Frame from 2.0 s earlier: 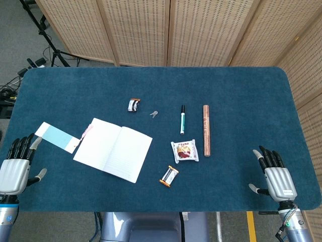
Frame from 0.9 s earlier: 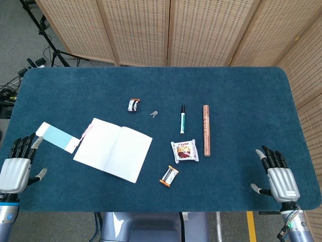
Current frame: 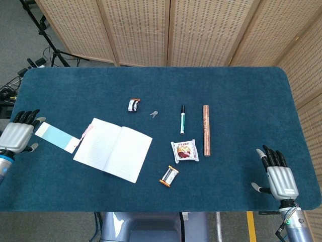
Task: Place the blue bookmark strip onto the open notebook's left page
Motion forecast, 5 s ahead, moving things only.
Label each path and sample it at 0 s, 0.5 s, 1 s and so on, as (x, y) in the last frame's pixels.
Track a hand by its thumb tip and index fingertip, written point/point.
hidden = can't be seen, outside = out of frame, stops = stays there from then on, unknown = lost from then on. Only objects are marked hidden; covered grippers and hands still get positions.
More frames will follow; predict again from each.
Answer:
left robot hand: (37, 144)/(45, 118) (37, 141)/(45, 120) (38, 144)/(49, 122) (41, 145)/(54, 124) (43, 146)/(57, 126) (45, 146)/(59, 126) (49, 146)/(64, 126) (51, 147)/(65, 127) (51, 147)/(66, 129) (51, 147)/(65, 129) (50, 145)/(64, 127)
right robot hand: (252, 183)/(257, 149) (252, 182)/(258, 148) (254, 178)/(261, 145) stops

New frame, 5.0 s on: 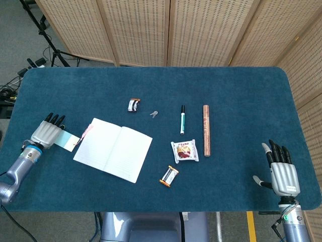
blue bookmark strip with pink tassel: (56, 136) (56, 131) (56, 135) (57, 138) (62, 140) (72, 143) (84, 148) (89, 150) (92, 148) (94, 146) (97, 146)
left robot hand: (50, 145)/(64, 127) (48, 143)/(62, 123) (49, 146)/(62, 125) (52, 148)/(62, 126) (58, 152)/(67, 129) (69, 153)/(73, 132) (84, 157)/(85, 139) (90, 157)/(90, 142) (95, 154)/(93, 141) (97, 152)/(94, 139) (100, 151)/(97, 140)
right robot hand: (254, 176)/(262, 143) (254, 176)/(264, 143) (256, 177)/(266, 144) (256, 178)/(267, 144) (258, 178)/(270, 144) (259, 178)/(271, 144) (259, 179)/(271, 144) (258, 180)/(270, 145) stops

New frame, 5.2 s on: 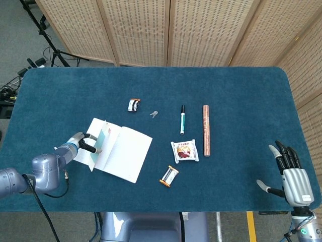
left robot hand: (101, 151)/(98, 140) (102, 148)/(97, 134) (99, 142)/(100, 126) (88, 143)/(95, 119) (78, 154)/(96, 130) (77, 158)/(97, 135) (81, 159)/(102, 137) (89, 159)/(109, 138) (91, 160)/(111, 139) (89, 161)/(108, 139) (90, 161)/(107, 138)

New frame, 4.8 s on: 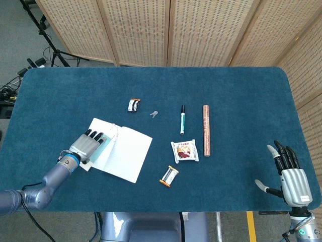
left robot hand: (88, 161)/(106, 139) (94, 160)/(109, 137) (98, 162)/(111, 137) (101, 161)/(111, 136) (104, 160)/(113, 134) (99, 160)/(111, 134) (80, 174)/(97, 150) (74, 179)/(92, 155) (70, 181)/(88, 158) (71, 184)/(90, 160) (77, 184)/(94, 160)

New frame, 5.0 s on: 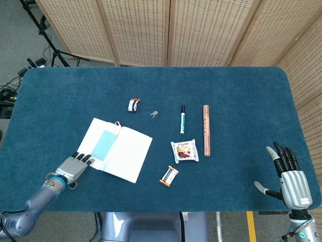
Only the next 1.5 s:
left robot hand: (77, 184)/(94, 160) (80, 185)/(98, 161) (80, 176)/(95, 150) (57, 166)/(60, 136)

